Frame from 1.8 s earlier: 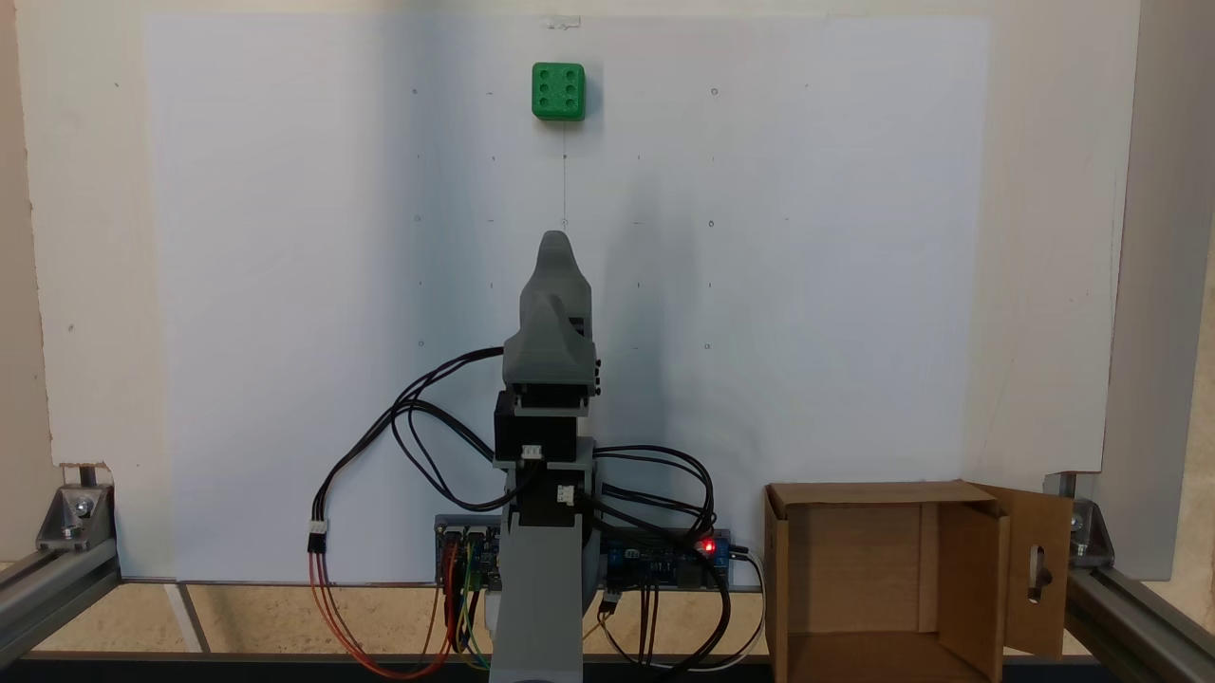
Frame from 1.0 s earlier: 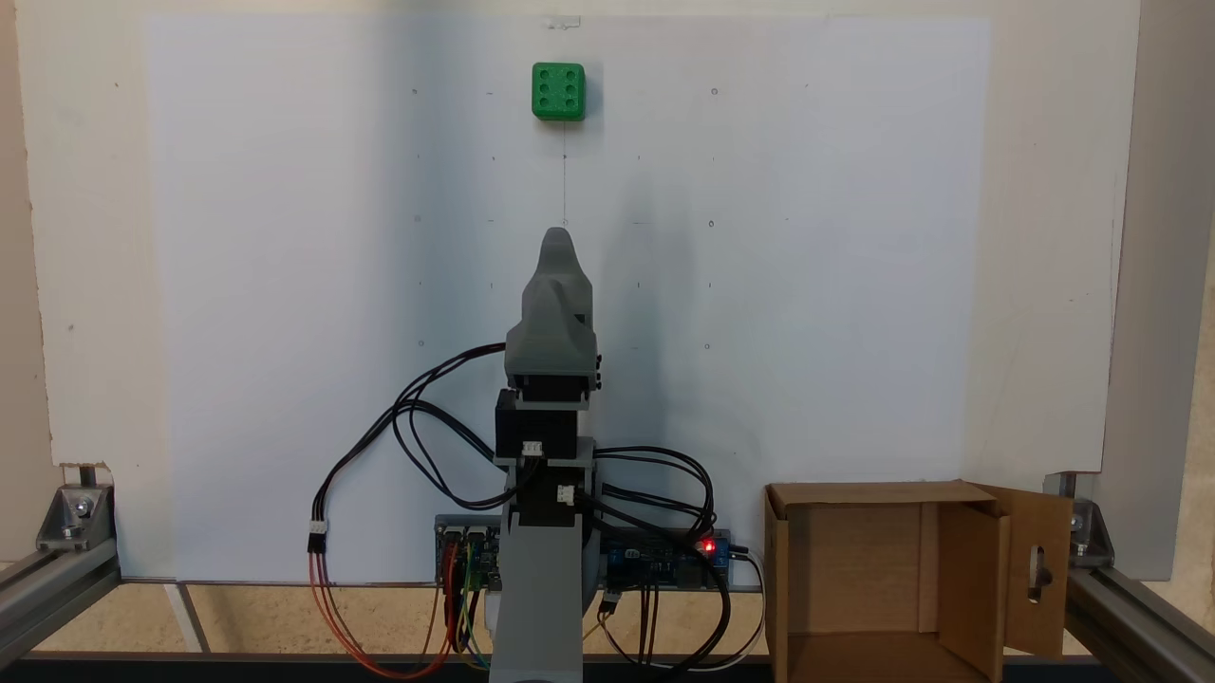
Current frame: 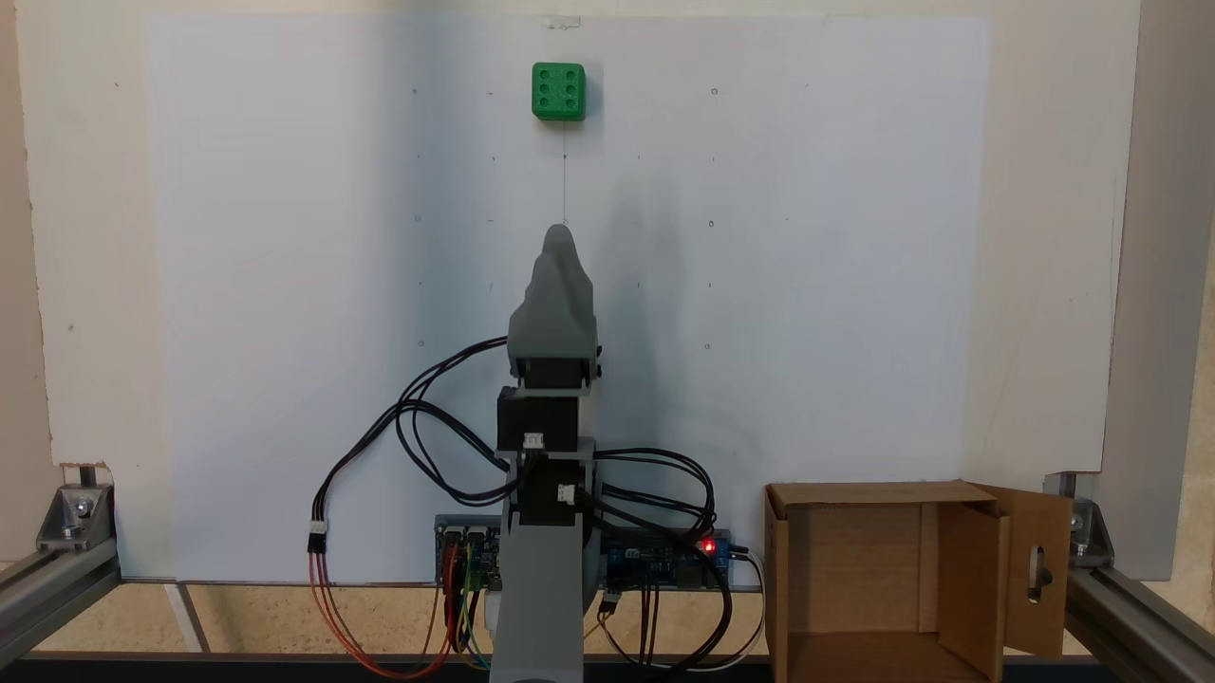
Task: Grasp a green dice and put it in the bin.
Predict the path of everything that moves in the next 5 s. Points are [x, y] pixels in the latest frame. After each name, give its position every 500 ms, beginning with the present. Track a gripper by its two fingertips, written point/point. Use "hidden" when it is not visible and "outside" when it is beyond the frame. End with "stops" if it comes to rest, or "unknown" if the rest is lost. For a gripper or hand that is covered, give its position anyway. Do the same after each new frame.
gripper: [532, 327]/[545, 273] [537, 193]/[551, 186] [563, 154]/[570, 194] [533, 116]/[543, 194] outside/[514, 83] outside/[519, 37] outside/[532, 41] outside/[543, 33] outside/[564, 28] outside/[564, 37] outside/[565, 36]

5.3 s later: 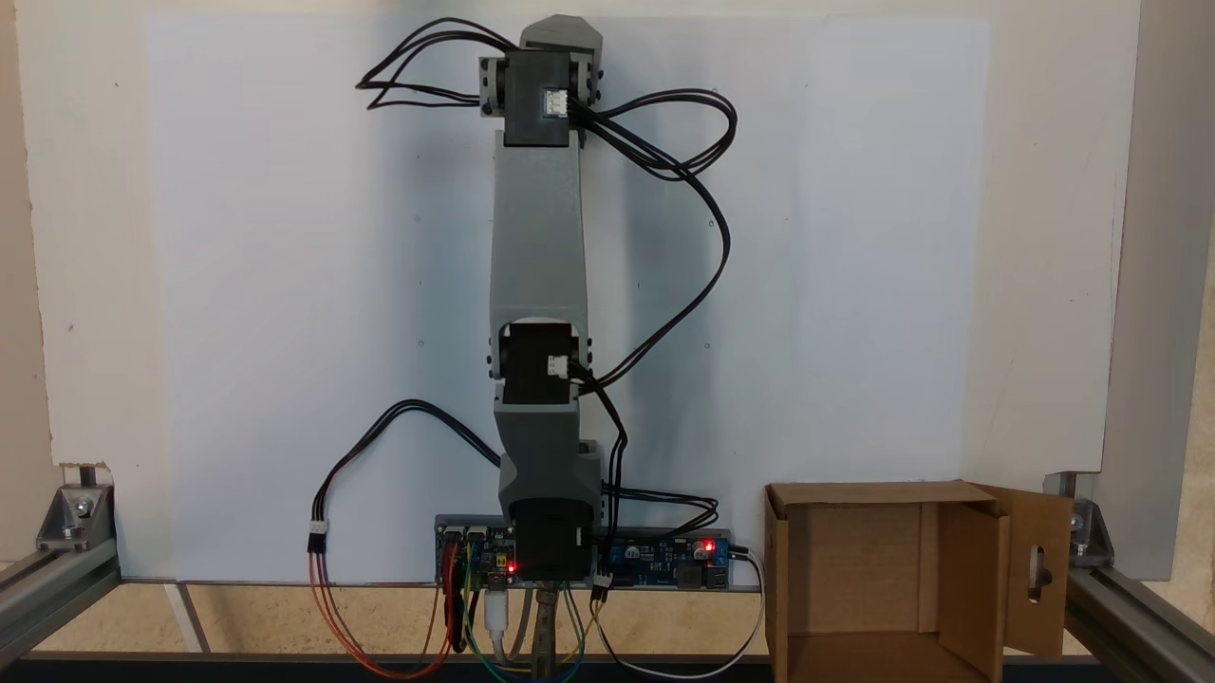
green dice: hidden hidden hidden hidden hidden [826, 384] [891, 595] [915, 583] [907, 581] stops
gripper: outside/[566, 39] outside/[567, 50] outside/[571, 38] [572, 0]/[569, 40] [635, 42]/[624, 86] [990, 359]/[949, 378] [990, 627]/[950, 627] [1032, 627]/[951, 627] [1095, 430]/[1001, 449] [629, 41]/[612, 121] [573, 87]/[568, 142]

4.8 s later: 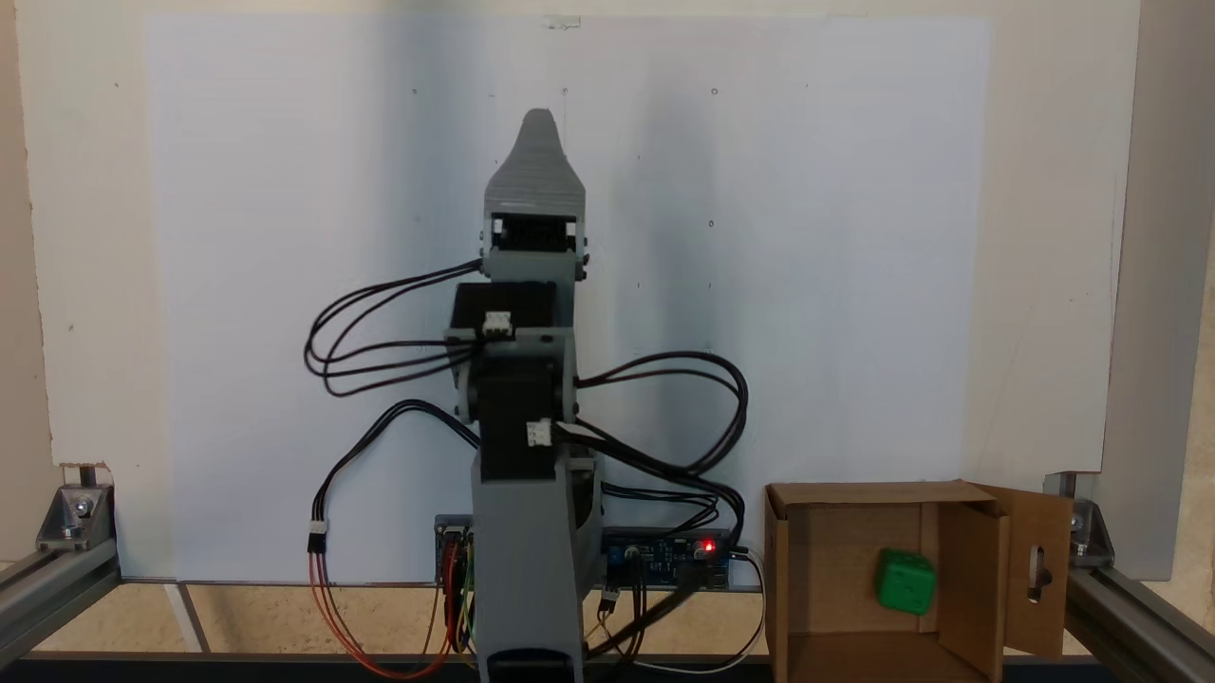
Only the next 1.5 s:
gripper: [535, 49]/[537, 121] [562, 157]/[560, 186] [548, 210]/[549, 207] [543, 311]/[545, 266]

